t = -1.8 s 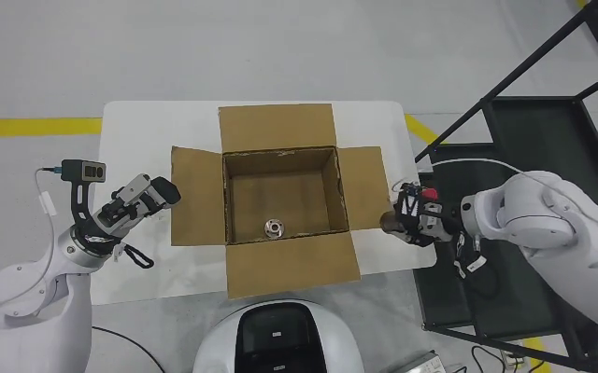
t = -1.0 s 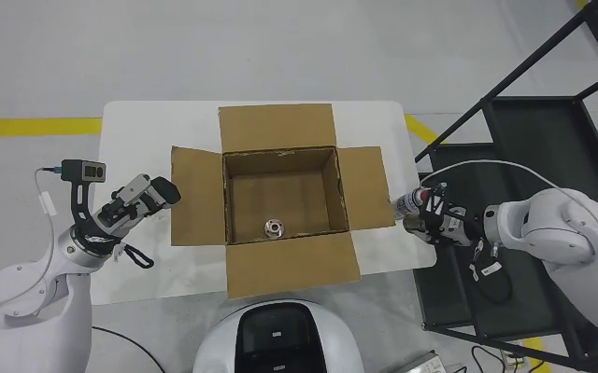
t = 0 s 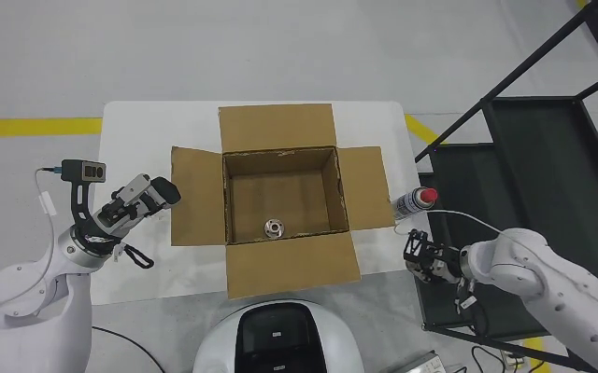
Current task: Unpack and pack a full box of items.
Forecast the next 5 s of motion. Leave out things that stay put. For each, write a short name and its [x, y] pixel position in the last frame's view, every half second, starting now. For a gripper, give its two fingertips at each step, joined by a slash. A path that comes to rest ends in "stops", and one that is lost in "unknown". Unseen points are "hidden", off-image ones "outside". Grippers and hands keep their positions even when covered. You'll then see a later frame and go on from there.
dark metal cylinder: [418, 264] [415, 258] [413, 252] stops
robot's right gripper: [412, 276]/[418, 257] [406, 271]/[414, 254] [405, 261]/[414, 246] [403, 256]/[413, 243] [398, 262]/[419, 234] [407, 267]/[427, 229] [401, 250]/[417, 199] [373, 228]/[390, 177] [361, 222]/[376, 170] [351, 221]/[363, 166] [309, 216]/[311, 163]

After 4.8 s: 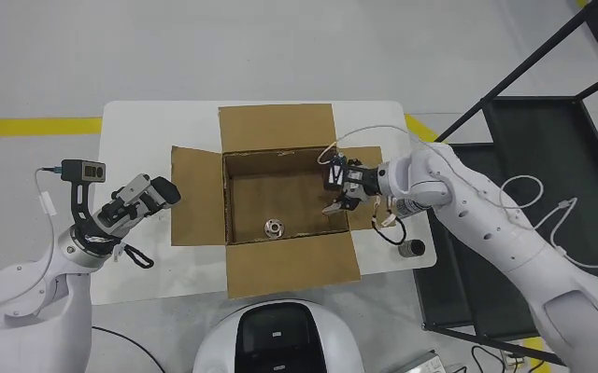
robot's right gripper: [324, 216]/[330, 163] [301, 215]/[303, 165] [301, 215]/[303, 165] [301, 215]/[303, 165] [301, 215]/[303, 165] [301, 215]/[303, 165] [301, 215]/[303, 165] [301, 215]/[303, 165] [301, 215]/[303, 165] [289, 227]/[287, 177] [285, 230]/[283, 181]

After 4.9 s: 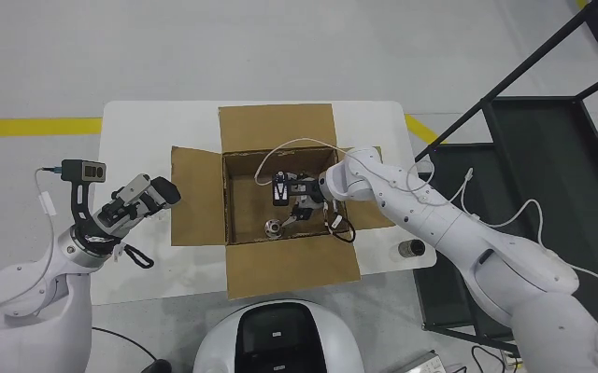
open cardboard box: [283, 196] [283, 196] [283, 196] [289, 222] stops
silver metal flange: [274, 228] [274, 228] [273, 229] [276, 248] [268, 237] stops
robot's left gripper: [178, 183]/[144, 180] [178, 183]/[144, 180] [178, 183]/[144, 180] [178, 183]/[144, 180] [178, 183]/[144, 180] [178, 183]/[144, 180] [178, 183]/[144, 180] [118, 176]/[75, 167] [111, 178]/[67, 170] stops
robot's right gripper: [285, 230]/[283, 181] [283, 233]/[277, 183] [279, 242]/[270, 194] [273, 258]/[267, 211] [271, 251]/[266, 201] stops

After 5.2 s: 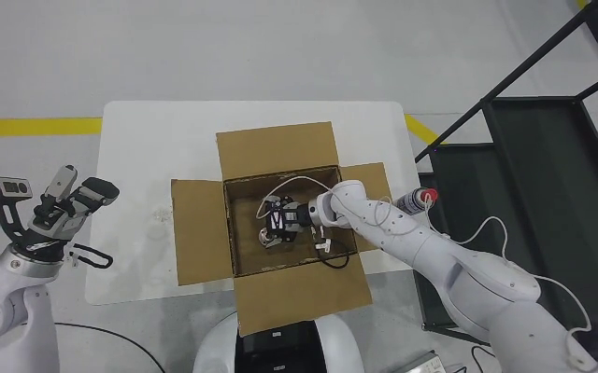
robot's right gripper: [269, 251]/[264, 201] [270, 248]/[262, 195] [278, 248]/[270, 192] [281, 258]/[268, 205] [279, 259]/[266, 206] [274, 259]/[259, 208] [274, 257]/[257, 209] [274, 256]/[257, 210] [270, 250]/[260, 224] [267, 243]/[262, 232] [262, 238]/[261, 233]

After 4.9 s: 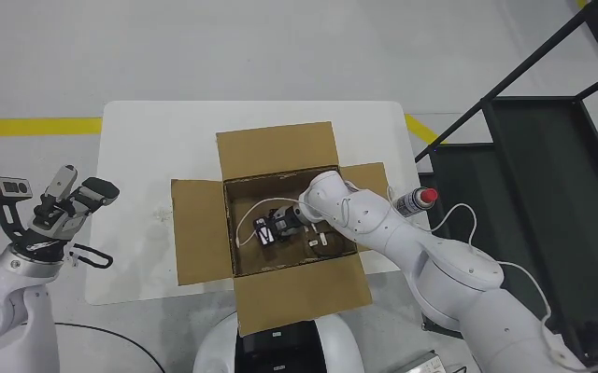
silver metal flange: hidden hidden hidden [259, 218] [259, 218] [259, 218] [259, 218] [259, 218] [262, 214] [278, 204] [310, 210]
robot's left gripper: [111, 178]/[67, 170] [111, 178]/[67, 170] [111, 178]/[67, 170] [111, 178]/[67, 170] [111, 178]/[67, 170] [111, 178]/[67, 170] [111, 178]/[67, 170] [111, 178]/[67, 170] [111, 178]/[67, 170] [136, 194]/[111, 184] [181, 218]/[176, 212]
robot's right gripper: [264, 238]/[262, 233] [257, 227]/[255, 222] [256, 226]/[254, 221] [258, 224]/[256, 219] [258, 224]/[256, 219] [258, 224]/[256, 219] [258, 224]/[256, 219] [258, 224]/[256, 219] [260, 221]/[258, 215] [277, 214]/[275, 208] [310, 218]/[308, 211]

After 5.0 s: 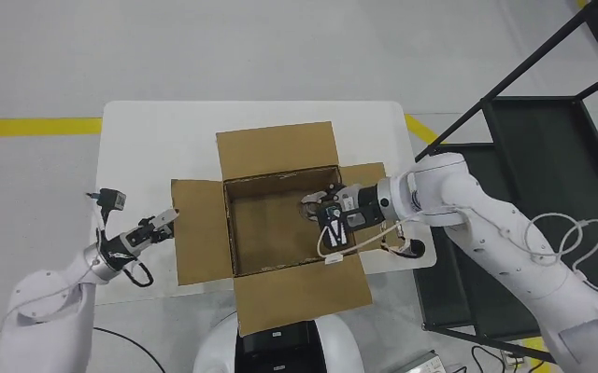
open cardboard box: [289, 222] [293, 220] [274, 211] [255, 202] [245, 202] stops
silver metal flange: [310, 210] [320, 215] [322, 221] [323, 226] [318, 227] [318, 225] [330, 225] [358, 229] [385, 233] [377, 236] [370, 240]
robot's left gripper: [181, 218]/[176, 212] [202, 210]/[205, 206] [198, 191]/[198, 191] [156, 168]/[156, 168] [138, 177]/[133, 167] stops
robot's right gripper: [310, 218]/[308, 211] [321, 226]/[319, 219] [324, 235]/[323, 228] [322, 235]/[321, 228] [317, 236]/[315, 229] [317, 236]/[315, 229] [341, 220]/[341, 213] [373, 230]/[374, 224] [380, 239]/[381, 233] [376, 246]/[378, 240] [364, 248]/[365, 243]

